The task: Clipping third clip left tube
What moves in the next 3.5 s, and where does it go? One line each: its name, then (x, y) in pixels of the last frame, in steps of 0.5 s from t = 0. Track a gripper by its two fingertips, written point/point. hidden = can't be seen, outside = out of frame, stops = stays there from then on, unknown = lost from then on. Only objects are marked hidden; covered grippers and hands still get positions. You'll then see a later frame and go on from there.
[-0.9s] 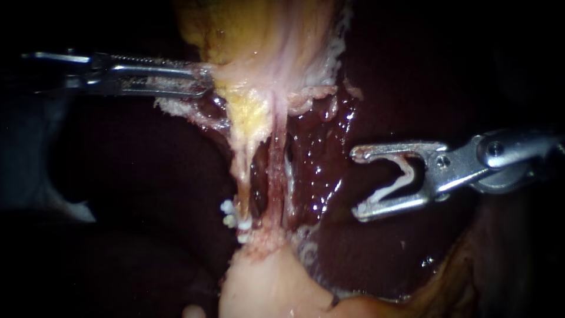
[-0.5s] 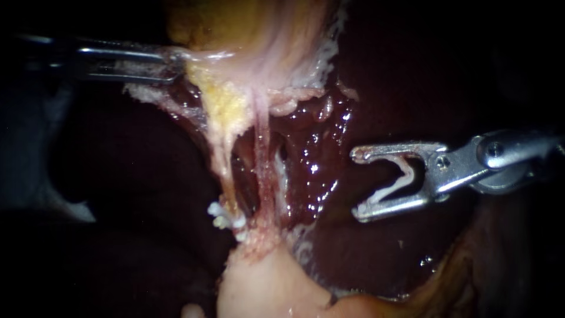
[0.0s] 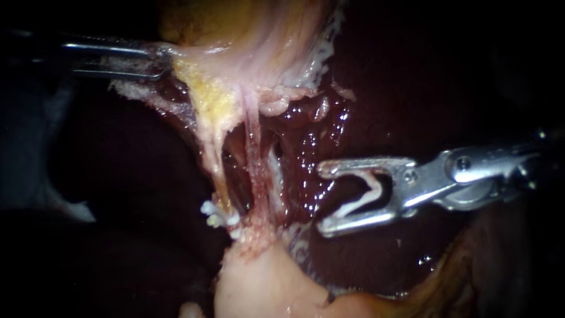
white surgical clip: (353, 194) (314, 191) (276, 187) (241, 183) (221, 173) (214, 168) stops
left gripper: (172, 51)/(169, 72) (175, 52)/(171, 73) (177, 54)/(174, 75) (180, 55)/(176, 76) (182, 55)/(178, 77) stops
right gripper: (319, 169)/(321, 230) (282, 166)/(282, 224) (246, 163)/(243, 219) (212, 159)/(208, 213) (192, 152)/(187, 203) (184, 147)/(177, 198) (181, 150)/(173, 184) (179, 158)/(174, 175)

